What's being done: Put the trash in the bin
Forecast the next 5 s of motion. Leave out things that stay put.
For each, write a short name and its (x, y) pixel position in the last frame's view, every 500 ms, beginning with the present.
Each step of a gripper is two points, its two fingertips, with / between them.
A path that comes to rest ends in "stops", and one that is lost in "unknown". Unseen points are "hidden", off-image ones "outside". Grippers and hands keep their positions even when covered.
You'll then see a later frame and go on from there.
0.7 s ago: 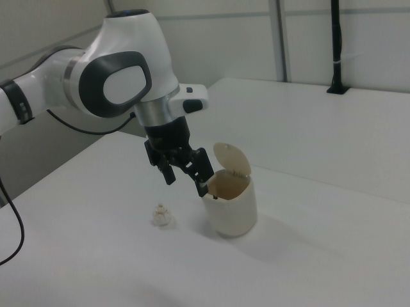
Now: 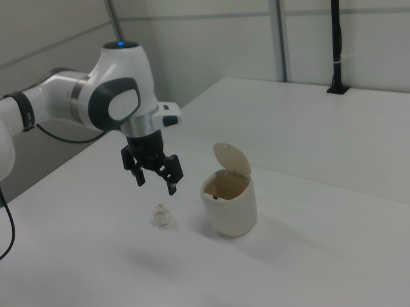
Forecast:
crumpled white paper ball: (161, 216) (161, 216) (162, 211) (162, 199) hidden hidden hidden hidden hidden hidden hidden
gripper: (173, 192)/(144, 185) (164, 206)/(138, 201) (170, 217)/(150, 213) (169, 216)/(159, 214) (192, 178)/(183, 176) (231, 181)/(220, 177) (239, 182)/(217, 173) (222, 184)/(195, 174) (201, 184)/(174, 173) (195, 186)/(167, 175) (196, 186)/(168, 176)

